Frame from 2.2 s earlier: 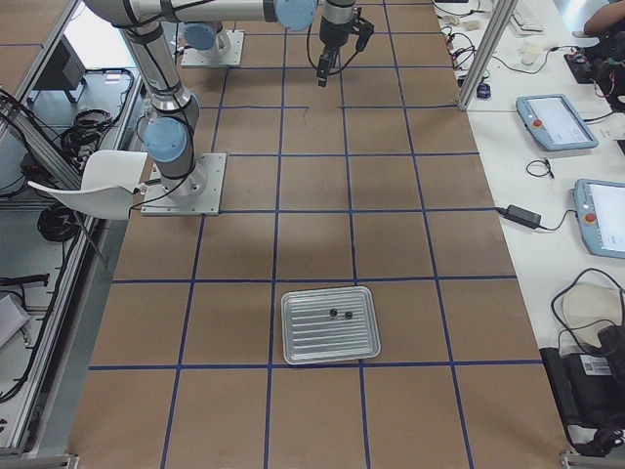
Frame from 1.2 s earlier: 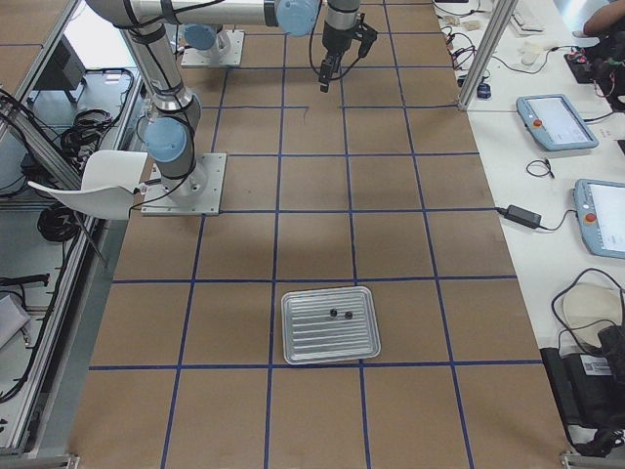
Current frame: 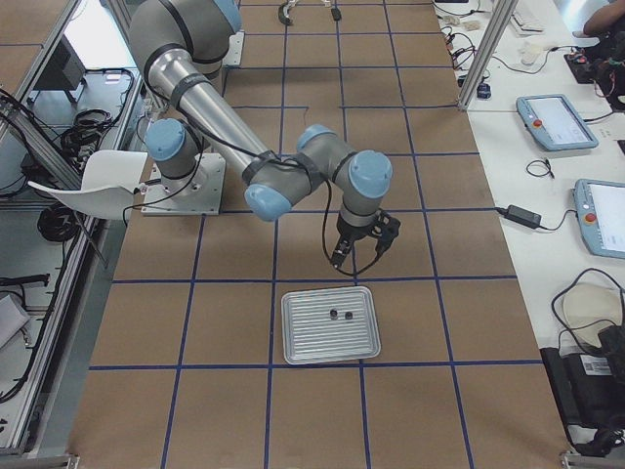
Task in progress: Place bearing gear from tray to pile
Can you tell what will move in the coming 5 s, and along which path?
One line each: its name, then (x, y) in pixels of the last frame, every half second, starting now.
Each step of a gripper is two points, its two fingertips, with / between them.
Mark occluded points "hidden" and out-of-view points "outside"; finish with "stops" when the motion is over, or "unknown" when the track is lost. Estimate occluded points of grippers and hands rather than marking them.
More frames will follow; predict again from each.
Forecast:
small black bearing gear: (333, 313) hidden hidden hidden hidden (331, 320) (341, 266) (351, 211) (359, 158) (336, 112) (324, 99)
robot's right gripper: (352, 237)/(338, 264) (351, 281)/(338, 307) (345, 294)/(332, 320) (341, 302)/(328, 326) (334, 305)/(325, 322) (333, 309)/(328, 319) (331, 305)/(327, 312) (351, 245)/(347, 251) (363, 153)/(360, 158) (340, 101)/(337, 105) (324, 95)/(321, 99)

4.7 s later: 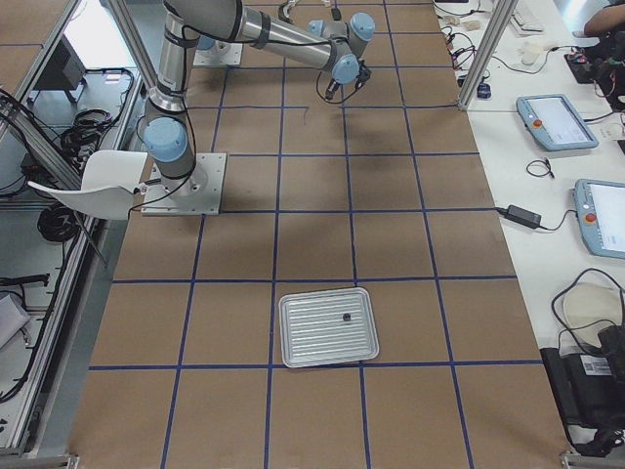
small black bearing gear: (328, 98) (323, 99) hidden hidden hidden hidden hidden hidden (327, 99) (328, 80) (330, 42)
robot's left gripper: outside outside outside (334, 1)/(336, 14) (335, 48)/(337, 62) (327, 81)/(330, 96) (323, 93)/(325, 109) (322, 94)/(324, 109) (324, 98)/(324, 104) (333, 76)/(333, 80) (339, 27)/(338, 30)
robot's right gripper: (332, 94)/(329, 98) (324, 95)/(321, 99) (343, 90)/(334, 102) (374, 126)/(364, 144) (374, 184)/(367, 207) (364, 243)/(360, 272) (356, 287)/(351, 317) (354, 300)/(348, 328) (351, 303)/(346, 328) (347, 309)/(344, 325) (346, 313)/(344, 320)

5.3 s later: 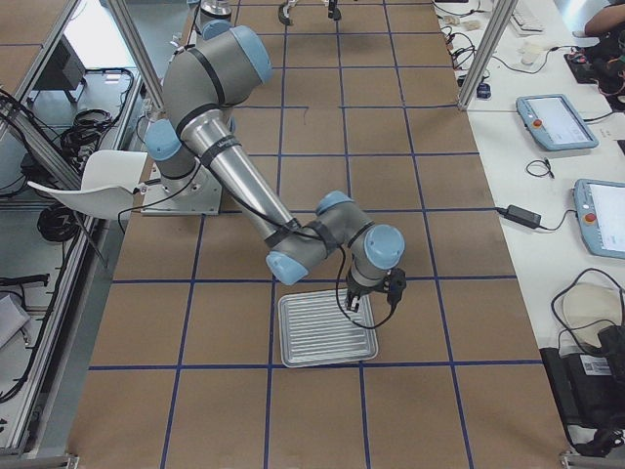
small black bearing gear: (352, 309) (364, 208) (353, 134) (337, 106) (330, 102) (323, 99) (323, 99) hidden hidden hidden (326, 98)
robot's left gripper: (332, 12)/(331, 15) (326, 10)/(326, 12) (324, 10)/(323, 14) outside/(329, 2) outside/(340, 6) (340, 22)/(344, 34) (332, 62)/(336, 75) (327, 85)/(330, 99) (326, 89)/(328, 103) (326, 93)/(327, 102) (327, 94)/(327, 98)
robot's right gripper: (350, 293)/(348, 301) (370, 199)/(367, 205) (355, 121)/(353, 126) (331, 94)/(329, 98) (327, 88)/(323, 95) (354, 90)/(346, 107) (363, 106)/(358, 124) (353, 86)/(347, 104) (349, 79)/(343, 98) (343, 80)/(338, 99) (342, 78)/(337, 96)

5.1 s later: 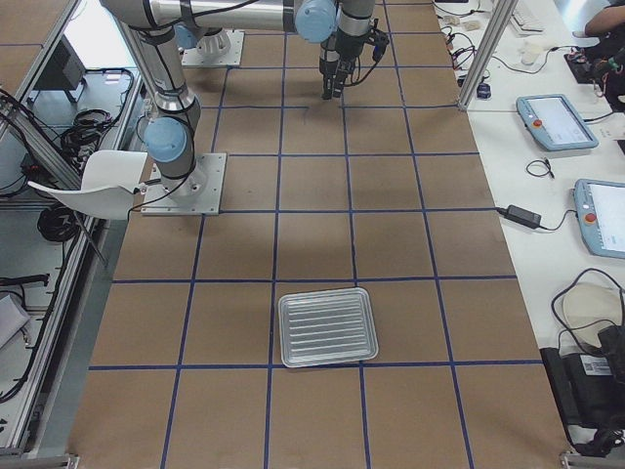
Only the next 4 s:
robot's left gripper: (327, 93)/(328, 97) (334, 58)/(334, 62) (331, 18)/(330, 22) (326, 14)/(325, 18) (326, 16)/(325, 20) (333, 2)/(330, 12) outside/(339, 4) outside outside
robot's right gripper: (341, 77)/(336, 96) (339, 75)/(334, 94) (331, 78)/(325, 96) (329, 77)/(326, 96) (329, 75)/(326, 95) stops

